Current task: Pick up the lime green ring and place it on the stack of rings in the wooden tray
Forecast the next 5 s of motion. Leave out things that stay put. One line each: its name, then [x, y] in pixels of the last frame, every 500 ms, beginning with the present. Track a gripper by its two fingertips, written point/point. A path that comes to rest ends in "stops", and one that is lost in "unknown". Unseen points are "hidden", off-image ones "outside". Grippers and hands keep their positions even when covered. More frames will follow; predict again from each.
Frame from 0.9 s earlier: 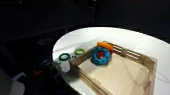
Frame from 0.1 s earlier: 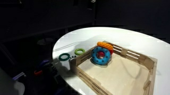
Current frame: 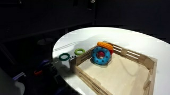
gripper: [89, 9]/[76, 7] [87, 18]/[76, 16] [84, 34]/[76, 29] [83, 42]/[75, 36] [83, 42]/[75, 37] [83, 47]/[76, 42] [82, 51]/[75, 46] [81, 51]/[75, 47] [81, 51]/[75, 47] [79, 50]/[73, 45] [78, 50]/[71, 46]

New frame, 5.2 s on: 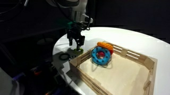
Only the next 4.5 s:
lime green ring: [78, 51] [78, 51] [78, 51] [77, 51] [77, 50] [82, 46] [89, 40] [93, 42] [97, 43] [99, 44]
gripper: [77, 50]/[71, 46] [77, 51]/[71, 46] [77, 51]/[71, 47] [75, 51]/[72, 49] [75, 50]/[73, 49] [79, 45]/[77, 44] [87, 38]/[86, 37] [95, 35]/[94, 35] [98, 36]/[93, 32] [88, 33]/[78, 25]

